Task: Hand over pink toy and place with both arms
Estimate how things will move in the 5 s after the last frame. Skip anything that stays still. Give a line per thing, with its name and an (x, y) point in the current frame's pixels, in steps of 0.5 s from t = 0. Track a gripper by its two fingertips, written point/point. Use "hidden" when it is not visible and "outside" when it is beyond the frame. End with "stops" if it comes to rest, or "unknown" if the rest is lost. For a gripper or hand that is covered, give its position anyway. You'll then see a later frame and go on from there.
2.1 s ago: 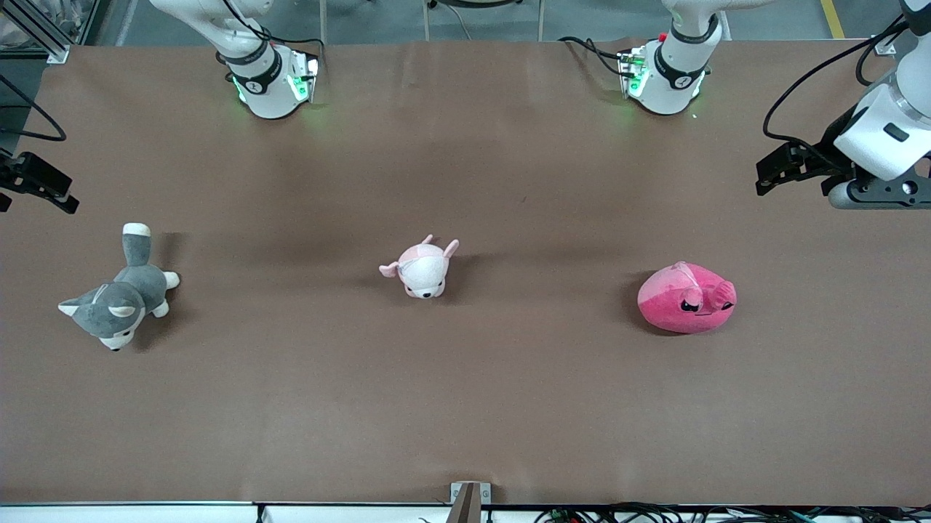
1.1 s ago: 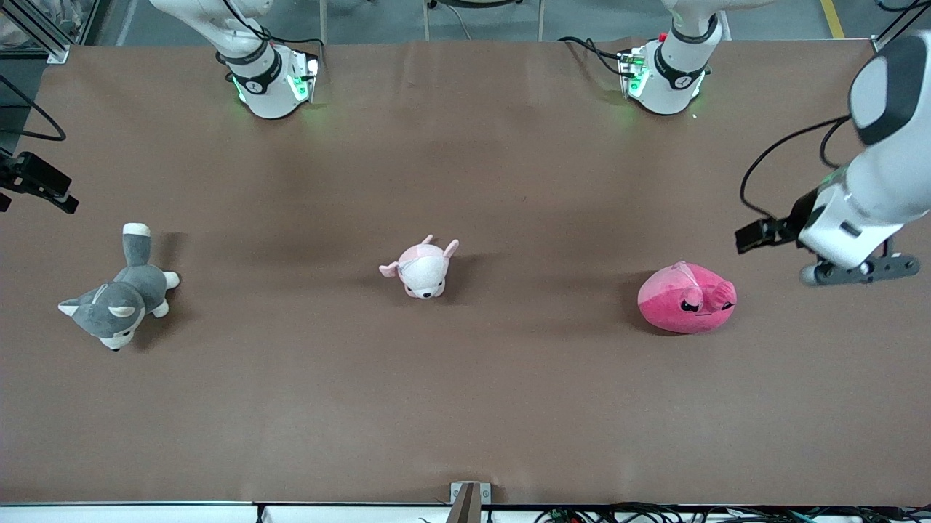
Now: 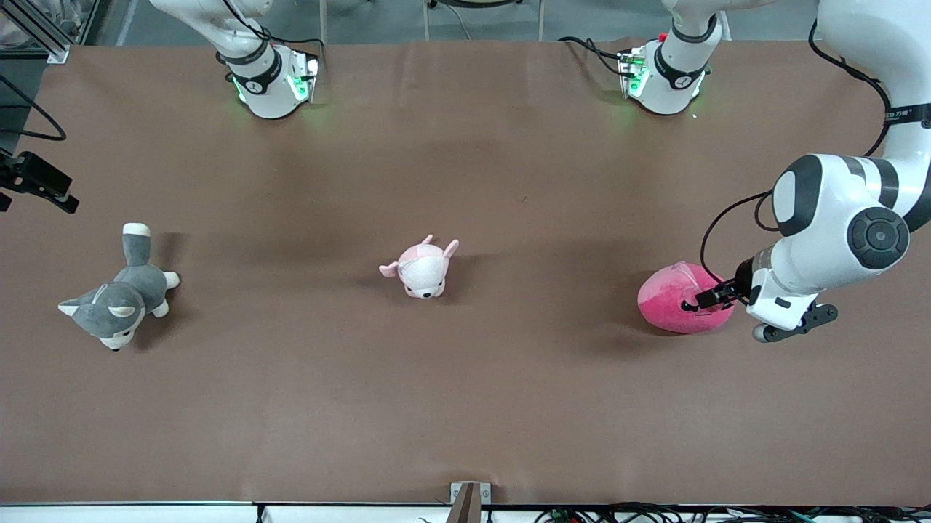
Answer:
round bright pink plush toy: (687, 298) (686, 298) (651, 297) (609, 294) (494, 258) (379, 223) (341, 214) (338, 214) (340, 214) (334, 217) (319, 222)
robot's left gripper: (702, 302)/(739, 288) (714, 303)/(745, 289) (711, 302)/(716, 300) (638, 282)/(643, 280) (498, 223)/(504, 222) (376, 194)/(381, 194) (340, 189)/(344, 188) (339, 189)/(343, 189) (339, 191)/(344, 190) (339, 191)/(344, 191) (334, 195)/(352, 192)
robot's right gripper: (10, 206)/(73, 208) (13, 206)/(75, 208) (15, 205)/(77, 207) (34, 207)/(86, 207) (123, 202)/(153, 195) (204, 190)/(227, 180) (251, 199)/(271, 188) (277, 191)/(301, 181) (283, 190)/(306, 180) (301, 184)/(305, 182) (301, 184)/(305, 183)

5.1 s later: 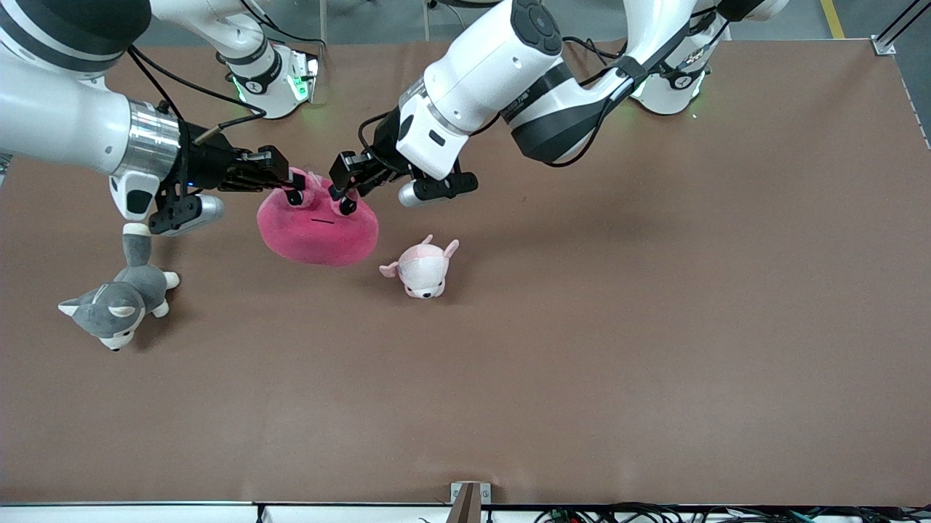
round bright pink plush toy: (317, 222) (283, 259) (260, 284) (242, 293) (252, 290) (258, 290) (256, 294) stops
robot's left gripper: (332, 196)/(356, 192) (411, 249)/(456, 234) (577, 284)/(629, 272) (696, 283)/(757, 274) (773, 241)/(844, 241) (774, 177)/(840, 181) (769, 160)/(834, 162) (775, 162)/(840, 163) (776, 164)/(840, 166) stops
robot's right gripper: (300, 185)/(304, 183) (246, 229)/(249, 227) (218, 264)/(220, 262) (211, 272)/(213, 270) (220, 269)/(221, 267) (228, 268)/(229, 266) (220, 280)/(229, 270) (161, 287)/(186, 270) (88, 270)/(131, 261) (20, 242)/(76, 244) outside/(51, 251)

